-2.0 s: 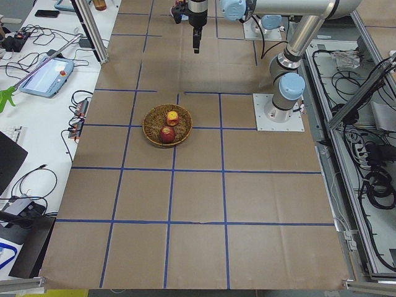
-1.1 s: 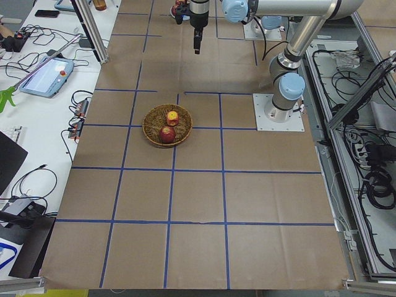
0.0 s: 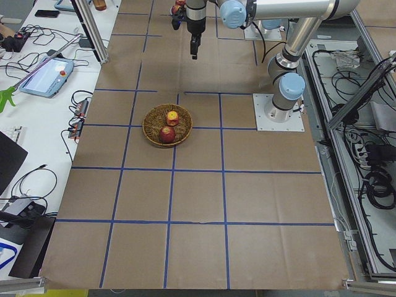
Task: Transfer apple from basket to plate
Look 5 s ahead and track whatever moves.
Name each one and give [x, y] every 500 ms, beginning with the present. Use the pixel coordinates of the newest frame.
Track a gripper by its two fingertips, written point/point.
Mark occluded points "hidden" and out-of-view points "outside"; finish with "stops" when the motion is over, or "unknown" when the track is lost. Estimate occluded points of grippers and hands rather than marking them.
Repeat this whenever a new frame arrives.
red-yellow apple: [173, 118] [173, 118] [173, 118] [173, 118] [173, 118] [172, 111] [175, 94] [181, 75] [181, 63] [179, 59] [179, 59]
right gripper: [194, 59]/[196, 54] [174, 93]/[175, 87] [166, 111]/[168, 104] [167, 118]/[169, 110] [168, 125]/[171, 116] [170, 116]/[172, 108] [174, 99]/[175, 91] [181, 79]/[182, 72] [180, 66]/[182, 61] [177, 62]/[180, 56] [177, 61]/[181, 55]

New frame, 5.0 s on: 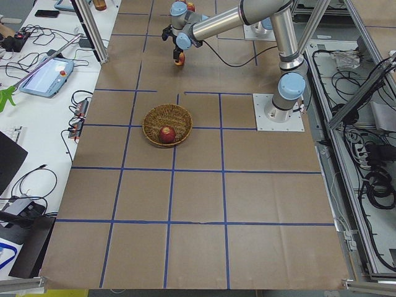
red-yellow apple: [179, 59] [179, 59] [179, 59] [179, 59] [179, 59] [179, 59] [178, 56] [177, 48] [173, 22] hidden hidden
right gripper: [176, 61]/[181, 55] [183, 56]/[186, 51] [189, 51]/[191, 46] [195, 46]/[196, 42] [197, 44]/[198, 40] [199, 42]/[200, 38] [199, 42]/[200, 37] stops
left gripper: outside outside outside [179, 31]/[179, 26] [179, 45]/[179, 39] [179, 60]/[179, 54] [178, 60]/[178, 53] [176, 52]/[177, 46] [172, 25]/[173, 19] outside outside

